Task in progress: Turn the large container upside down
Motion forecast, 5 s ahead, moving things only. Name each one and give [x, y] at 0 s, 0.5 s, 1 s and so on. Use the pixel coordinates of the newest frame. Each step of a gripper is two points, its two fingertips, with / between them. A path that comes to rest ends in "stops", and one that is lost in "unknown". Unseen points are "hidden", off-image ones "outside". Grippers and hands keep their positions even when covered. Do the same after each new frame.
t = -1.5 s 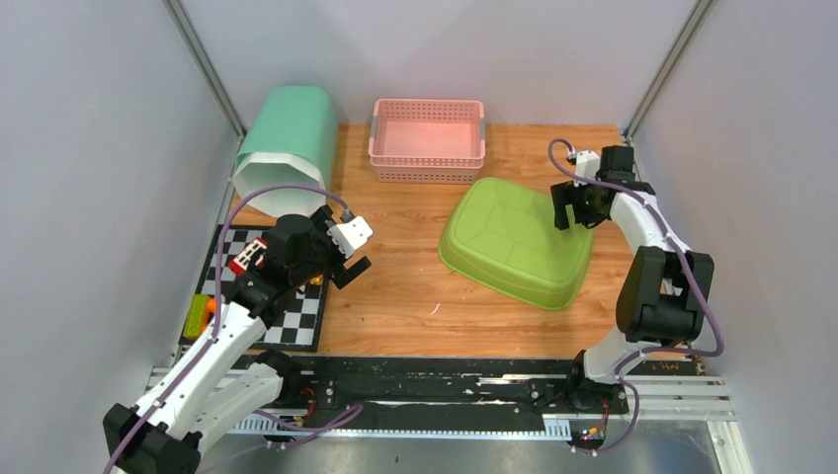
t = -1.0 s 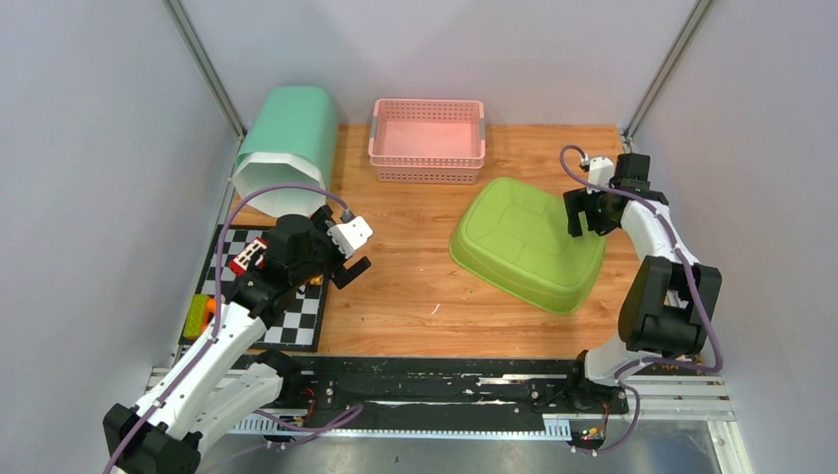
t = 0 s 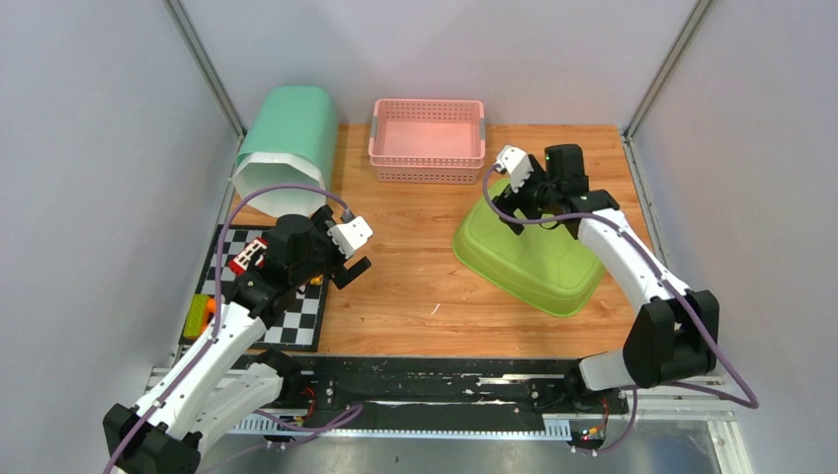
large lime green tub: [532, 246] [536, 245] [541, 244] [546, 244] [560, 249] [569, 260] [571, 263] [571, 263] [574, 265] [579, 268] [584, 271]
robot's right gripper: [501, 218]/[522, 190] [491, 208]/[513, 182] [514, 195]/[540, 178] [540, 188]/[569, 180] [561, 194]/[593, 190] [577, 206]/[611, 206] [559, 196]/[594, 186] [499, 217]/[524, 194] [505, 221]/[529, 196] [524, 201]/[553, 182] [544, 204]/[575, 190]

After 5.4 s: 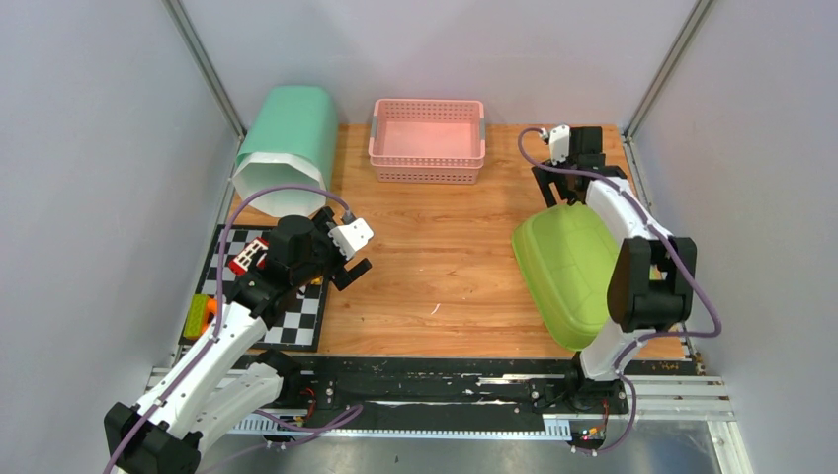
robot's right gripper: [550, 196]/[582, 181] [517, 228]/[539, 200] [528, 228]/[546, 199] [533, 215]/[551, 186] [545, 208]/[565, 181] [574, 192]/[601, 168] [642, 207]/[677, 191] [663, 248]/[698, 232] [655, 261]/[688, 243] [623, 208]/[660, 187] [540, 222]/[565, 196]

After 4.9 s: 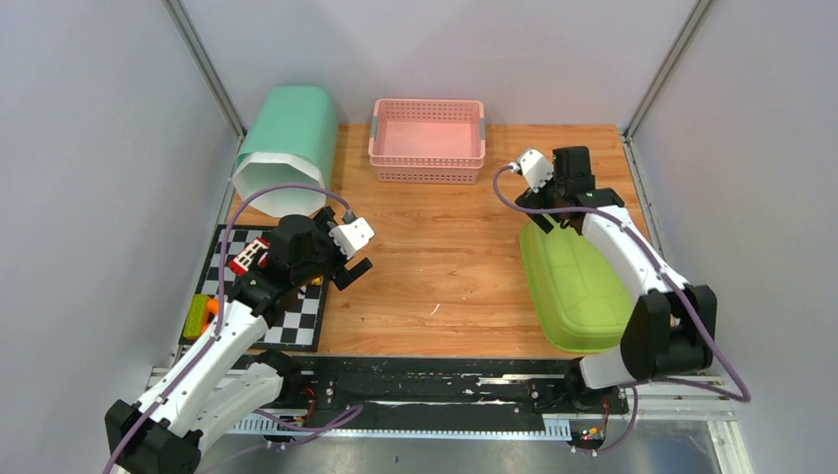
robot's right gripper: [544, 217]/[569, 191] [534, 223]/[559, 199] [530, 224]/[555, 202] [538, 223]/[565, 203] [542, 223]/[569, 203] [532, 204]/[560, 183] [497, 141]/[528, 130] [479, 130]/[505, 128] [470, 134]/[494, 133] [467, 142]/[485, 141] [470, 140]/[472, 140]

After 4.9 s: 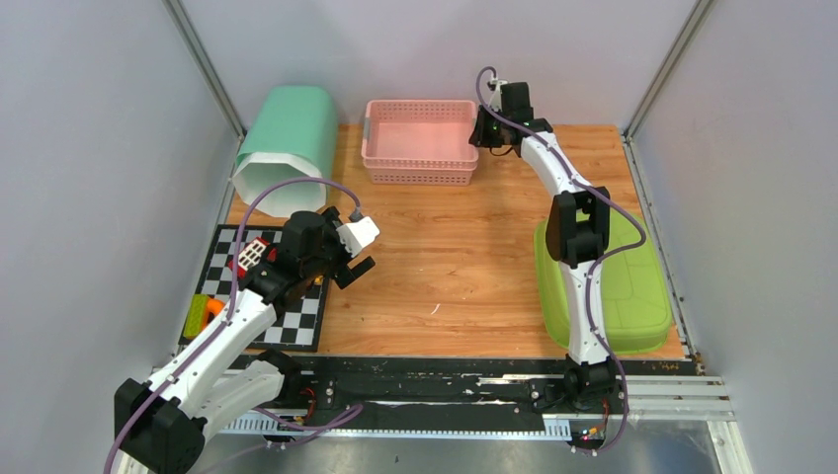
pink perforated basket: [420, 139] [412, 131] [422, 122] [451, 142] [458, 203] [454, 241] [453, 255] [450, 261] [449, 261] [448, 247] [447, 232]
pink perforated basket: [420, 147] [415, 160] [412, 168] stops
robot's left gripper: [337, 230]/[361, 262] [337, 230]/[361, 263] [336, 228]/[360, 261] [334, 226]/[358, 260] [338, 205]/[356, 246] [374, 234]/[373, 277] [401, 248]/[394, 284] [410, 258]/[403, 282] [407, 259]/[405, 267] [408, 250]/[408, 255] [407, 237]/[409, 241]
robot's right gripper: [471, 141]/[475, 141] [465, 138]/[466, 138] [477, 104]/[478, 104] [522, 133]/[523, 133] [521, 182]/[523, 182] [504, 212]/[505, 211] [499, 223]/[500, 222] [496, 229]/[497, 228] [494, 231]/[495, 231] [491, 219]/[503, 214] [519, 181]/[541, 173]

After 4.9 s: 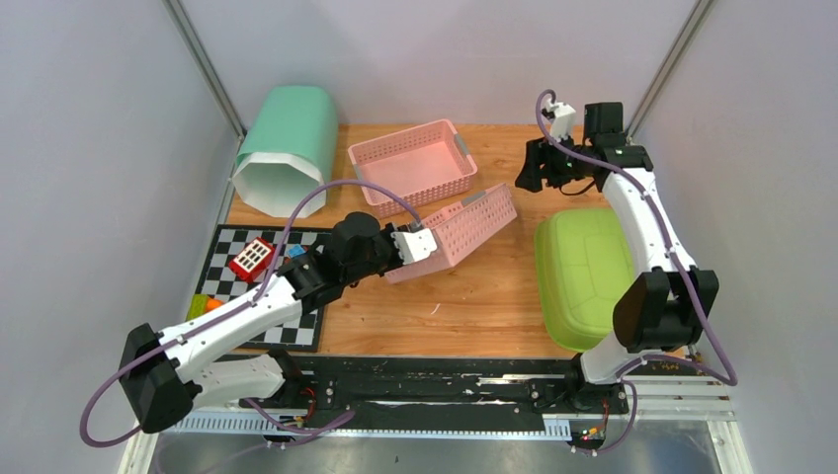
pink perforated basket: [446, 234] [450, 215] [460, 195] [486, 174] [520, 160] [540, 161] [549, 161] [560, 166] [560, 166] [563, 166] [568, 165]
robot's left gripper: [406, 238]/[408, 243] [412, 221]/[415, 224] [427, 204]/[431, 206] [457, 180]/[460, 180] [482, 167]/[485, 166] [501, 174]/[504, 172] [506, 167]/[517, 158] [502, 165]/[518, 153] [455, 108]/[482, 114] [374, 179]/[400, 211] [348, 206]/[375, 239]
robot's right gripper: [516, 183]/[537, 175] [537, 173]/[561, 165] [537, 181]/[559, 176] [542, 179]/[565, 175] [547, 181]/[571, 178] [553, 183]/[577, 180] [553, 187]/[577, 184] [553, 187]/[576, 185] [557, 161]/[583, 154] [513, 162]/[536, 145] [515, 162]/[537, 146]

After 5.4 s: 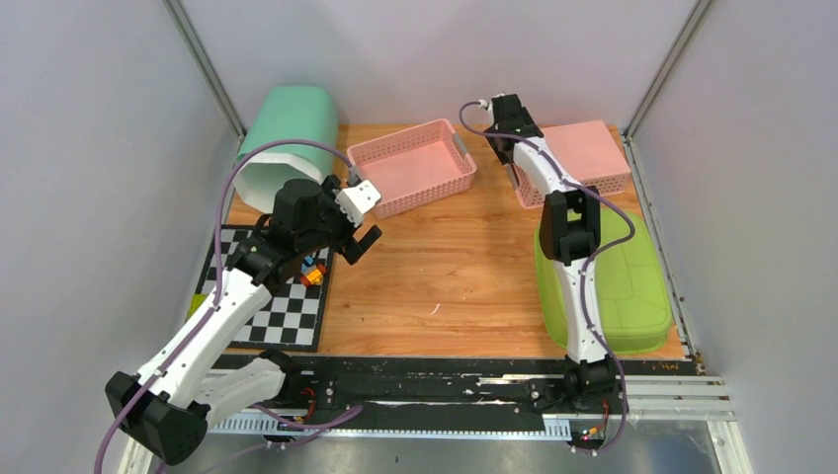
pink perforated basket: [570, 164] [572, 162] [572, 162] [572, 161] [572, 157] [572, 153] [571, 149] stops
robot's right gripper: [513, 154]/[536, 141] [502, 138]/[526, 121] [526, 167]/[542, 131] [544, 200]/[554, 166] [544, 194]/[554, 163] [540, 180]/[550, 151] [542, 177]/[551, 147] [545, 175]/[553, 145] [555, 174]/[562, 144] [560, 176]/[568, 145] [557, 163]/[579, 128]

